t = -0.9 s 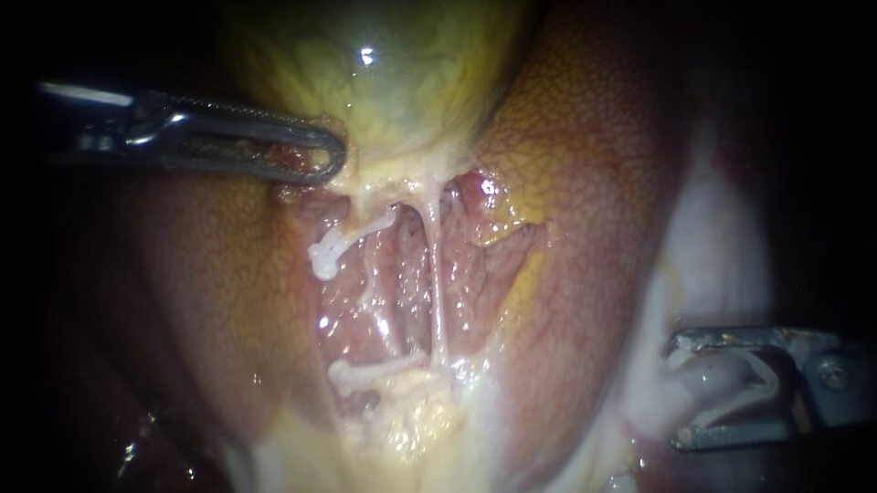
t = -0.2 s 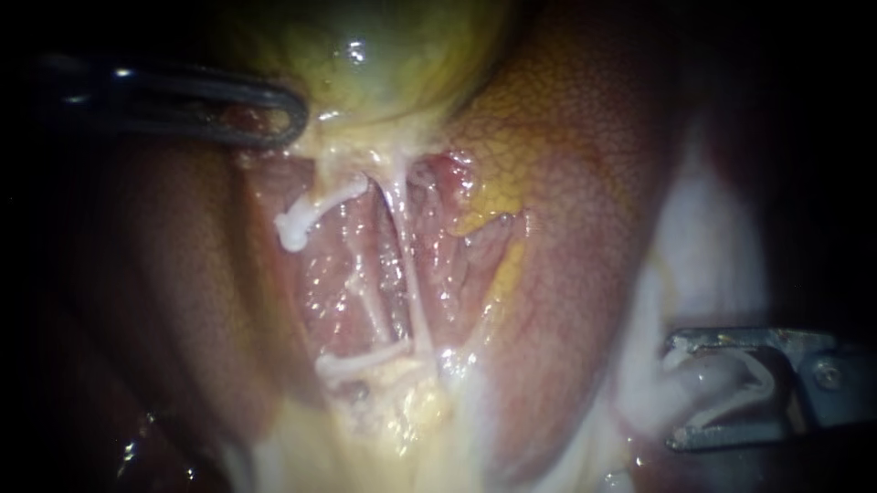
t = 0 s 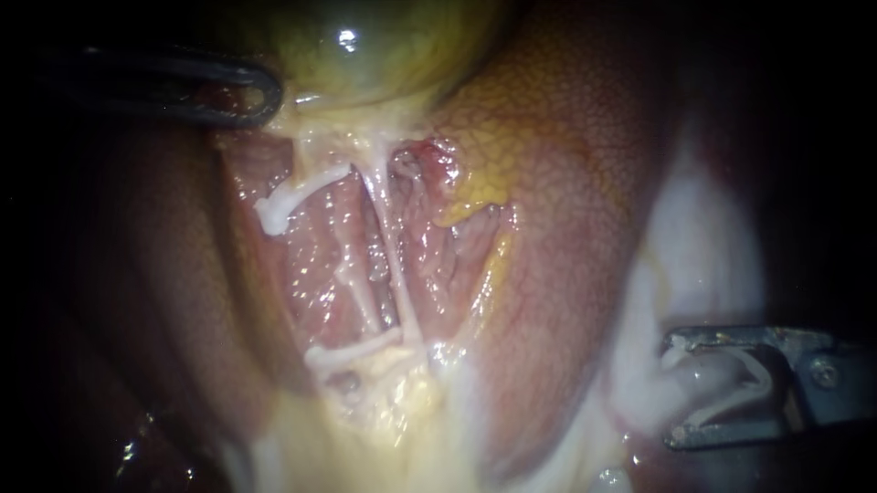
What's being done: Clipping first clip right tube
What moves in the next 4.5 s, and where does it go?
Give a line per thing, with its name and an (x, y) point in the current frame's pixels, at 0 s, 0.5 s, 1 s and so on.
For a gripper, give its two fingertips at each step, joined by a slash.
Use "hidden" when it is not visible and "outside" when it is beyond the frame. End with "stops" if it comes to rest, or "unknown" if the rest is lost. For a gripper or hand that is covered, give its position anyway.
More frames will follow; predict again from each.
white surgical clip: (717, 388) (674, 373) (592, 326) (524, 300) (477, 293) (447, 280) (409, 281) (405, 291) (402, 301) (399, 310)
right gripper: (666, 334)/(666, 437) (625, 322)/(619, 425) (547, 278)/(537, 379) (482, 259)/(465, 353) (438, 255)/(423, 343) (406, 246)/(395, 329) (368, 251)/(363, 327) (360, 273)/(355, 334) (352, 296)/(347, 340) (345, 314)/(341, 345)

